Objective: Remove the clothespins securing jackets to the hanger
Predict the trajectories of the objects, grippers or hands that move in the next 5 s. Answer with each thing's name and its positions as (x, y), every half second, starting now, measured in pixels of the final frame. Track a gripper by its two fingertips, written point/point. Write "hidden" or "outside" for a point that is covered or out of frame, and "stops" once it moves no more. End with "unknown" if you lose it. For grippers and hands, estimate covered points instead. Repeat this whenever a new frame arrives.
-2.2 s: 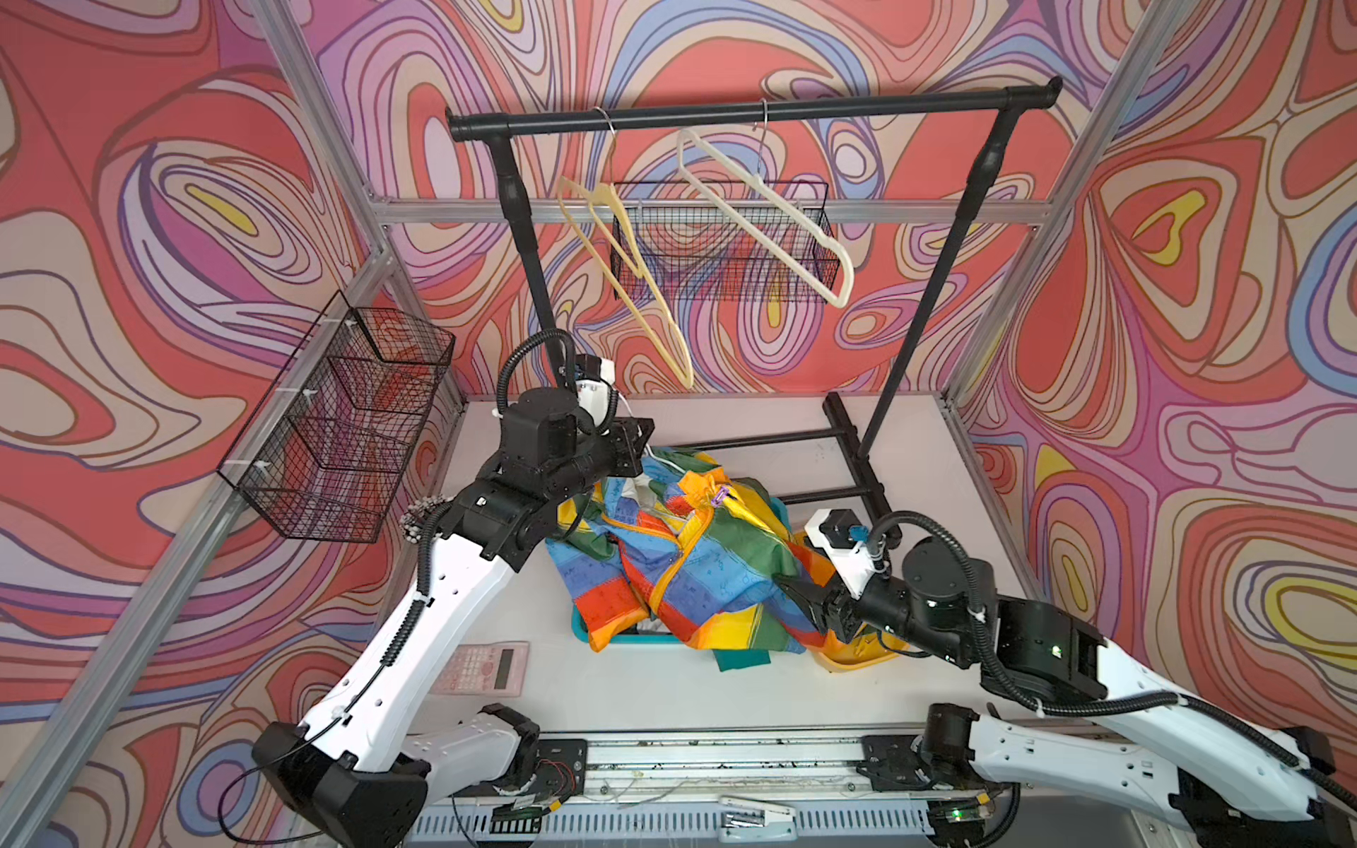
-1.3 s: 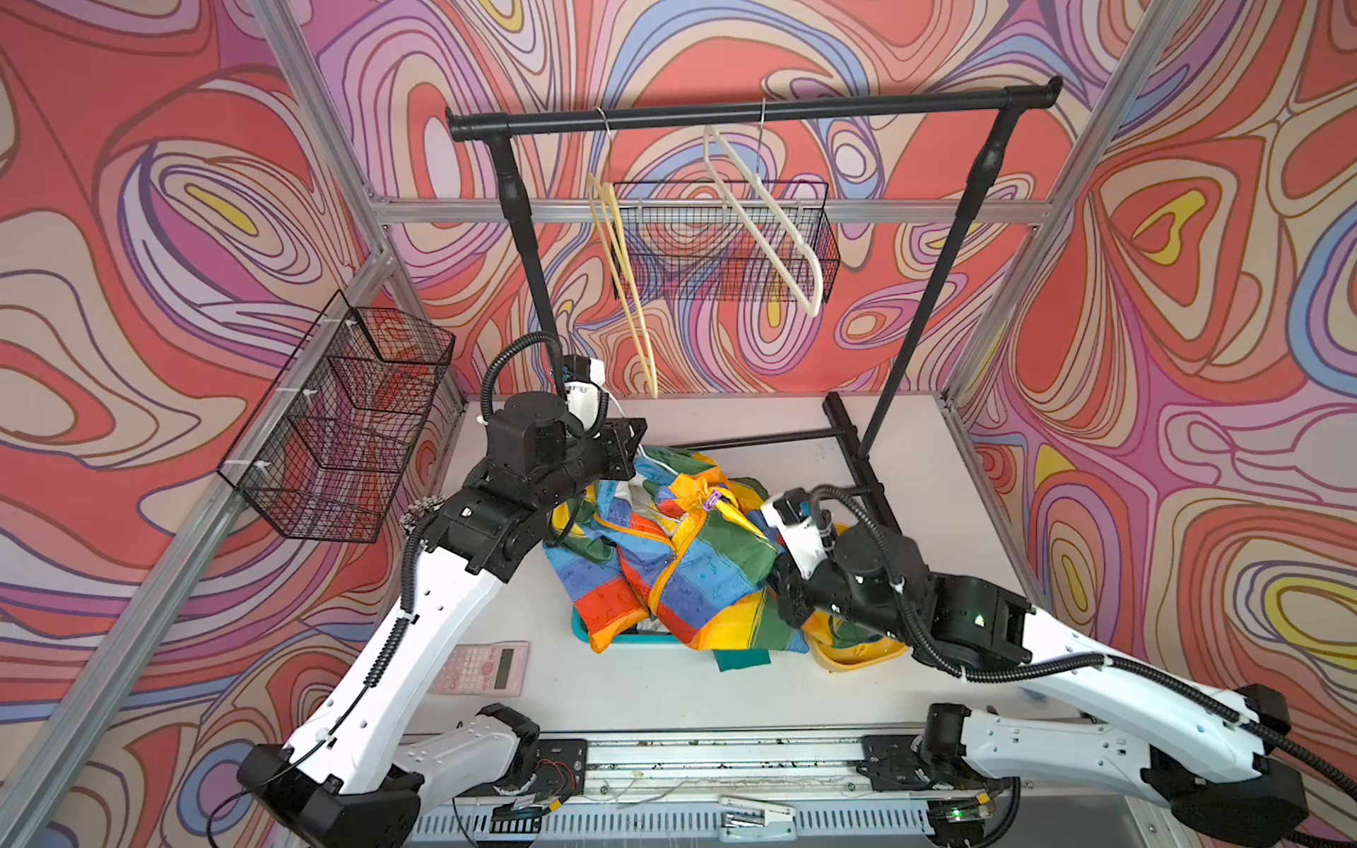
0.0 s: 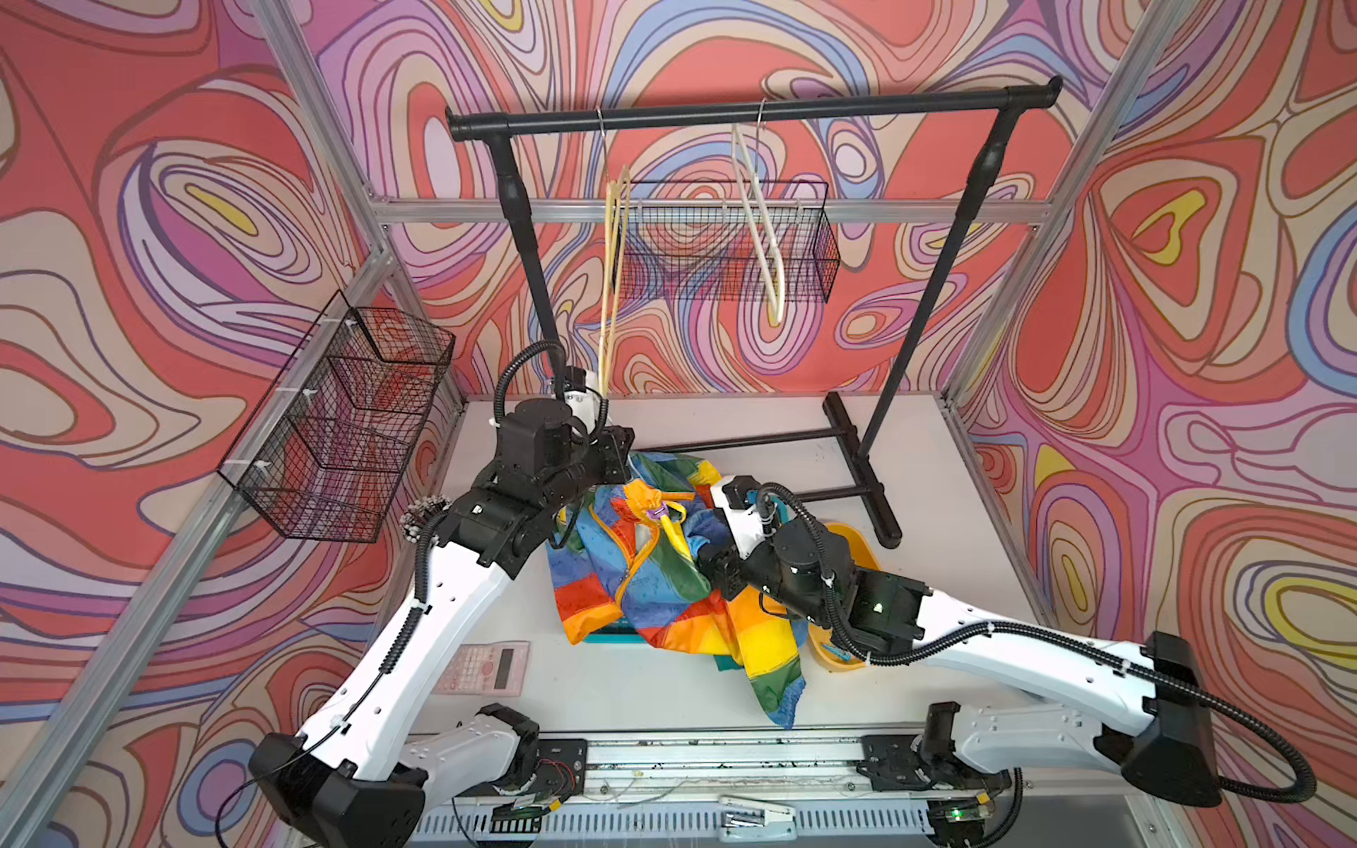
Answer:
purple clothespin: (662, 511) (662, 509) (663, 506) (665, 505) (674, 508) (682, 511) (683, 504) (684, 496) (685, 496) (685, 496) hidden
robot's right gripper: (676, 542)/(712, 513) (737, 575)/(780, 541) (752, 647)/(788, 620) (737, 609)/(737, 609) (709, 555)/(709, 555) (714, 560)/(740, 549) (724, 526)/(769, 501) (668, 532)/(716, 501) (678, 500)/(709, 482) (667, 494)/(683, 484) (683, 483)/(686, 481)

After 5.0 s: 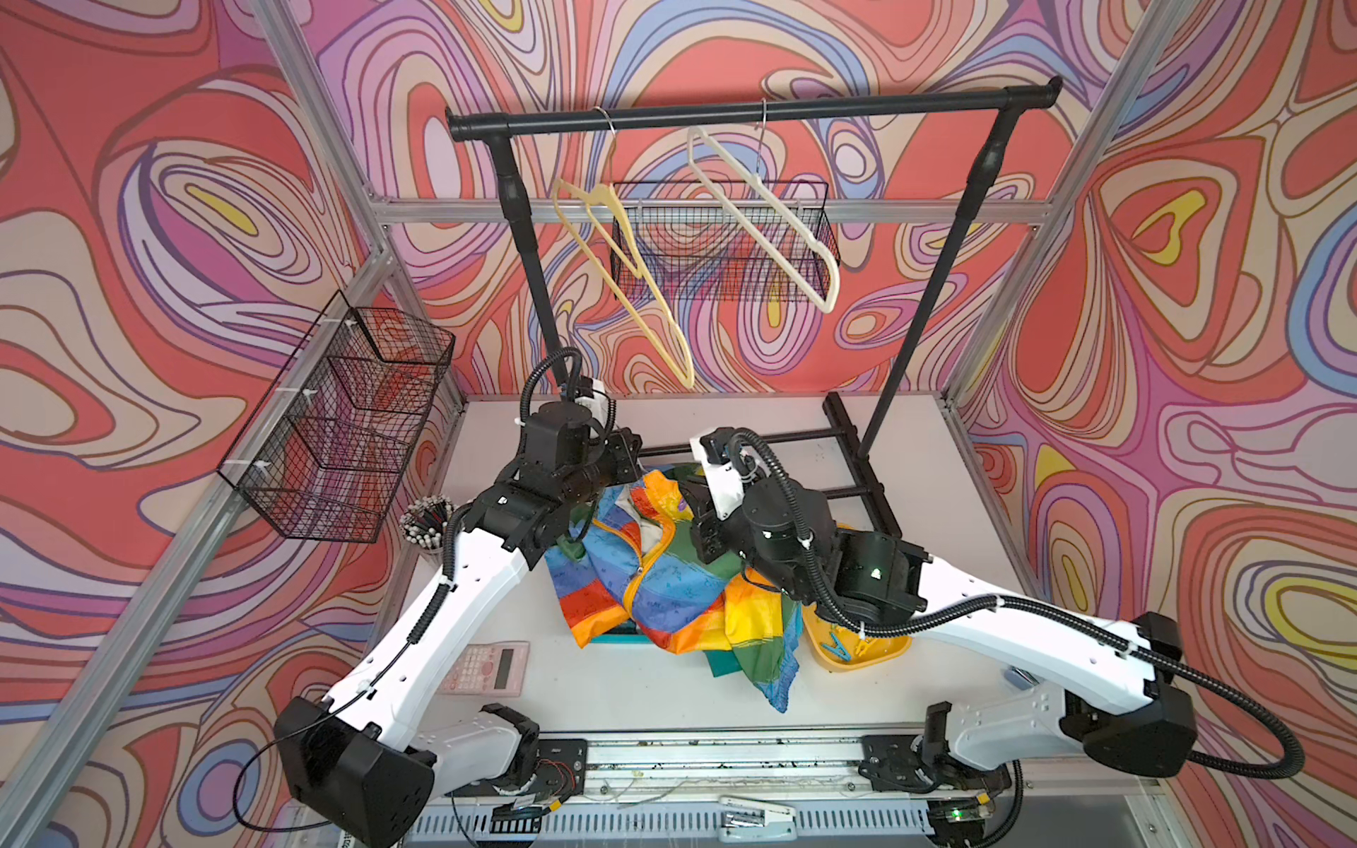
white wire hanger: (655, 502) (660, 502) (665, 502) (671, 503) (679, 505) (681, 508) (682, 514) (678, 522) (674, 528) stops
robot's left gripper: (638, 441)/(641, 440) (637, 440)/(639, 439) (649, 443)/(652, 442) (657, 446)/(661, 446) (667, 450)/(669, 450) (646, 451)/(675, 452) (586, 484)/(614, 463) (606, 490)/(625, 466) (607, 484)/(619, 464) (608, 481)/(615, 468) (609, 472)/(613, 467)
robot's right gripper: (683, 483)/(686, 481) (807, 493)/(808, 493) (840, 579)/(869, 583) (773, 485)/(809, 475) (682, 513)/(704, 497) (709, 523)/(709, 523) (720, 537)/(720, 537) (710, 541)/(710, 541) (701, 549)/(701, 549) stops

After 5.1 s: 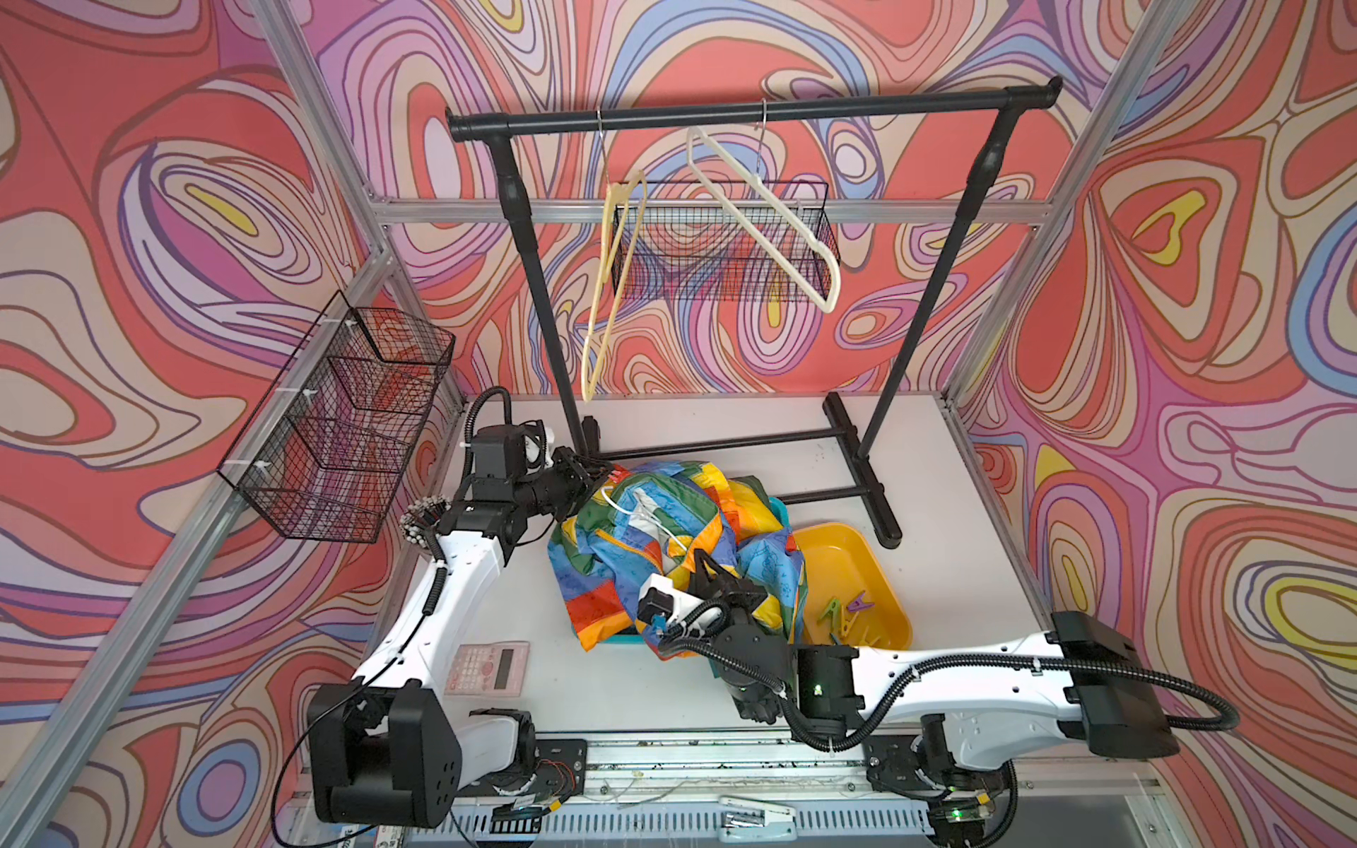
robot's left gripper: (609, 473)/(612, 467) (605, 480)/(616, 459) (598, 488)/(608, 468) (594, 485)/(599, 472) (596, 478)/(596, 477) (590, 483)/(594, 471) (582, 481)/(590, 459) (586, 481)/(592, 460) (587, 471)/(591, 457) (588, 464)/(589, 458) (572, 456)/(573, 452)

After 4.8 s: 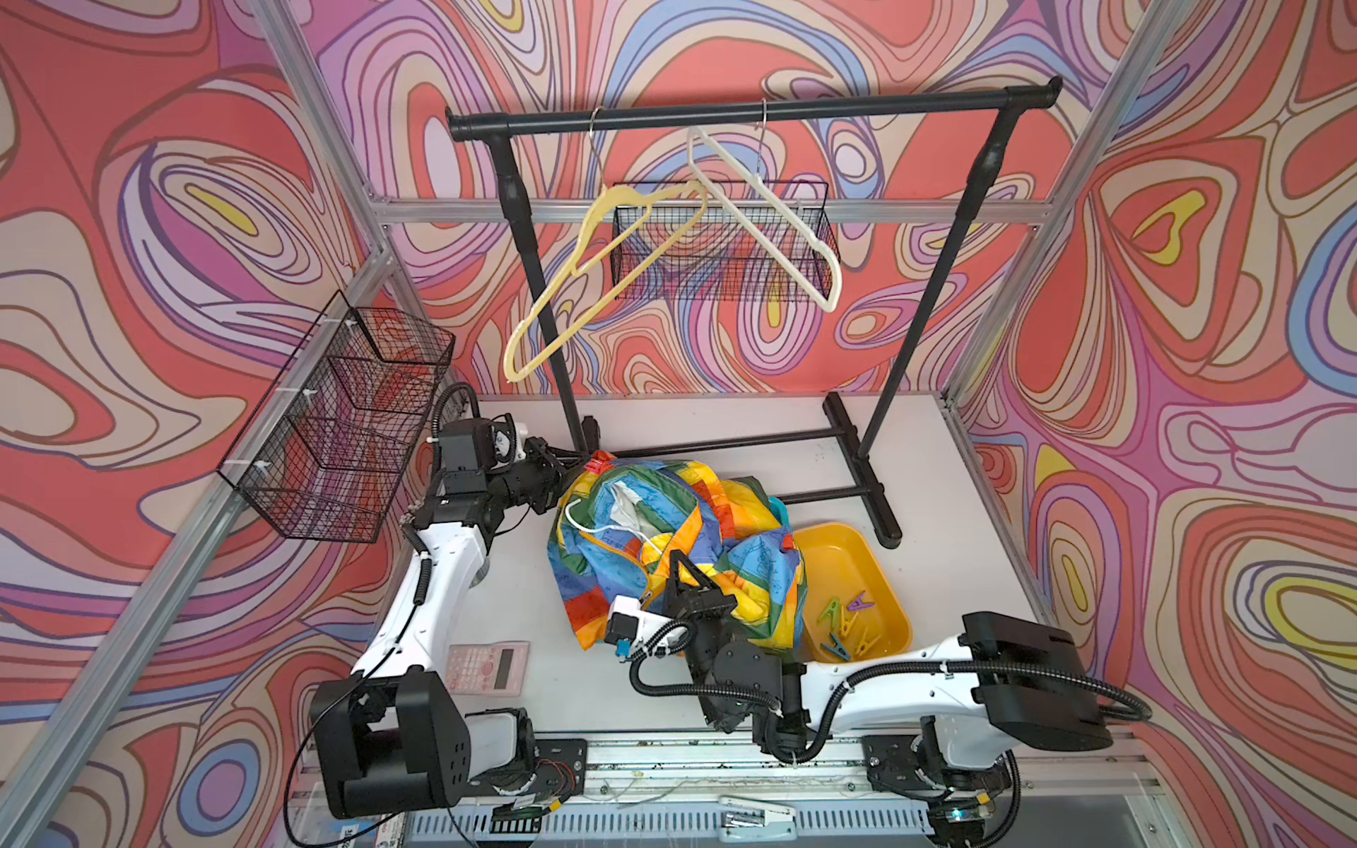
white wire hanger: (653, 532) (653, 526) (661, 505) (669, 483) (676, 462) (681, 462) (683, 465) (683, 473) (679, 485) stops
red clothespin: (598, 462) (577, 466) hidden hidden hidden hidden (840, 630) stops
robot's left gripper: (587, 462)/(588, 457) (559, 459)/(560, 455) (614, 538)/(617, 537) (755, 646)/(760, 650) (863, 656)/(869, 661) (851, 616)/(883, 640) (837, 629)/(893, 682) (651, 514)/(712, 536) (642, 440)/(694, 459) (690, 459)/(700, 464) (682, 453)/(684, 455)
robot's right gripper: (674, 554)/(674, 554) (677, 542)/(677, 542) (698, 491)/(698, 491) (710, 484)/(710, 484) (712, 483)/(712, 483) (718, 485)/(718, 485) (717, 489)/(717, 489) (720, 499)/(720, 499) (711, 504)/(711, 504) (719, 515)/(721, 514) (733, 544)/(750, 525)

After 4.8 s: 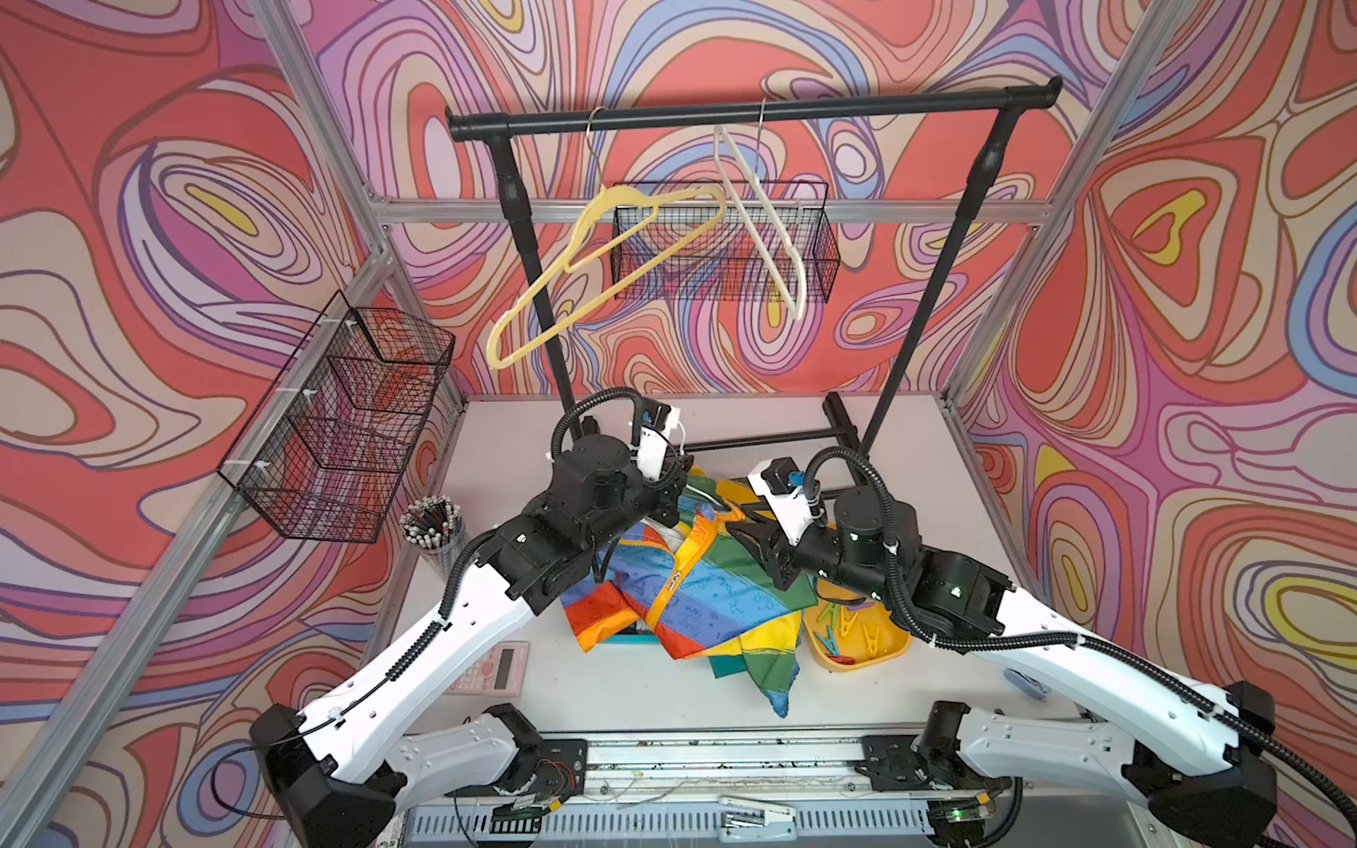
white wire hanger: (678, 496) (664, 490) (657, 492) (642, 490) (633, 490) (619, 489) (600, 486) (594, 480) (603, 485) (608, 486) (627, 488)
robot's left gripper: (688, 457)/(691, 459) (668, 449)/(671, 449) (661, 452)/(664, 453) (641, 452)/(644, 453) (636, 452)/(639, 452) (605, 451)/(607, 451) (576, 444)/(578, 443) (577, 438)/(579, 437) (591, 445)/(593, 445) stops
robot's right gripper: (728, 525)/(740, 512) (755, 572)/(773, 551) (772, 566)/(772, 566) (774, 570)/(777, 567) (771, 574)/(771, 574) (794, 574)/(794, 574) (794, 582)/(794, 582) (785, 569)/(797, 562) (738, 551)/(763, 529) (744, 546)/(744, 546) (771, 574)/(771, 574)

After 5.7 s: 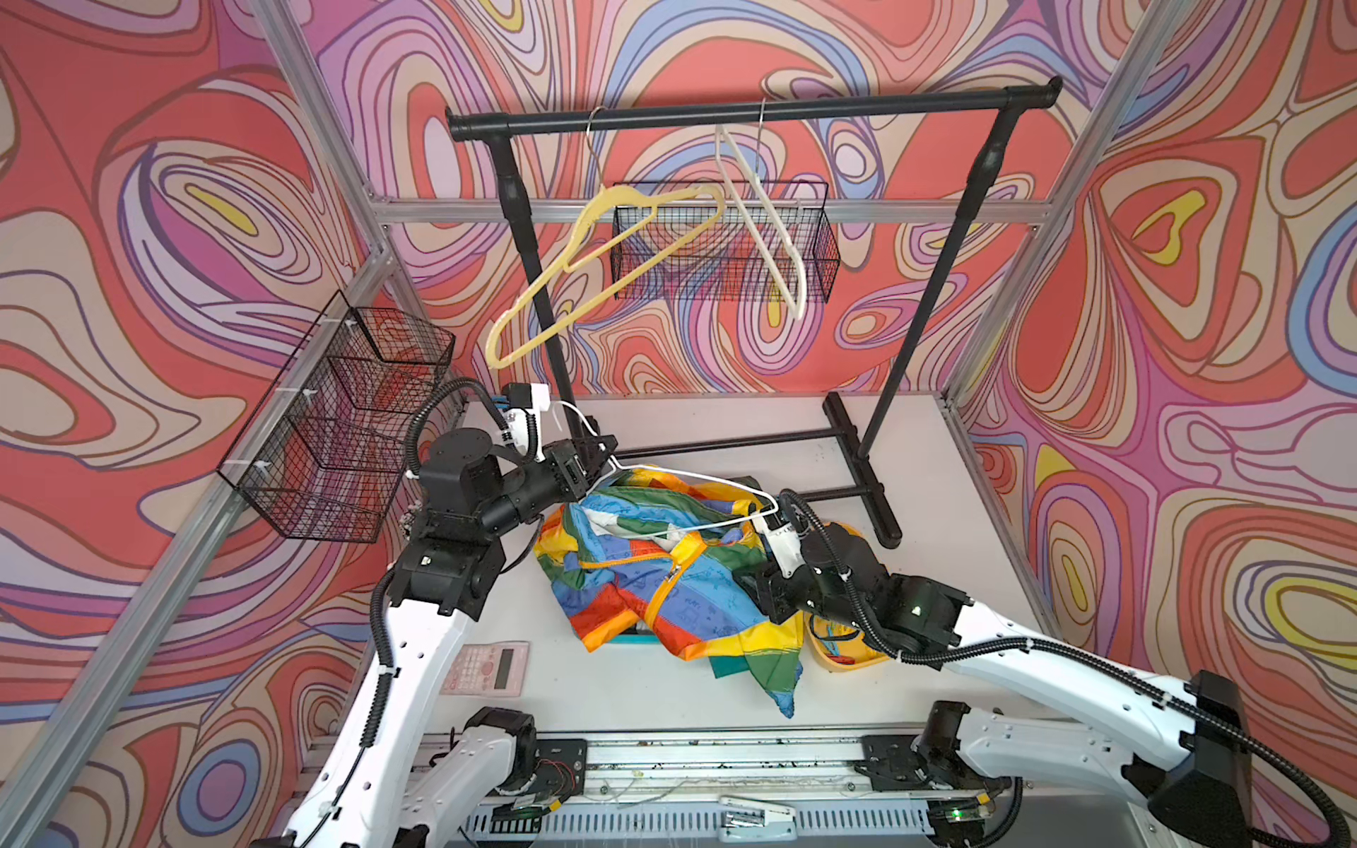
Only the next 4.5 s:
white wire hanger: (653, 492) (668, 499) (680, 513) (709, 510) (810, 446) (882, 350) (898, 248) (892, 192) (862, 231) (887, 243)
robot's left gripper: (612, 441)/(614, 441) (641, 453)/(644, 453) (669, 461)/(672, 462) (665, 455)/(684, 461) (609, 448)/(663, 466) (597, 484)/(653, 496) (564, 495)/(625, 503) (547, 507)/(608, 513) (510, 521)/(577, 519) (486, 561)/(550, 549)
robot's right gripper: (734, 575)/(753, 562) (780, 541)/(802, 521) (768, 542)/(777, 533) (790, 544)/(790, 544) (935, 492)/(935, 492) (934, 396)/(934, 396) (951, 306)/(951, 306) (945, 247)/(945, 247) (865, 351)/(914, 342) (842, 501)/(885, 491)

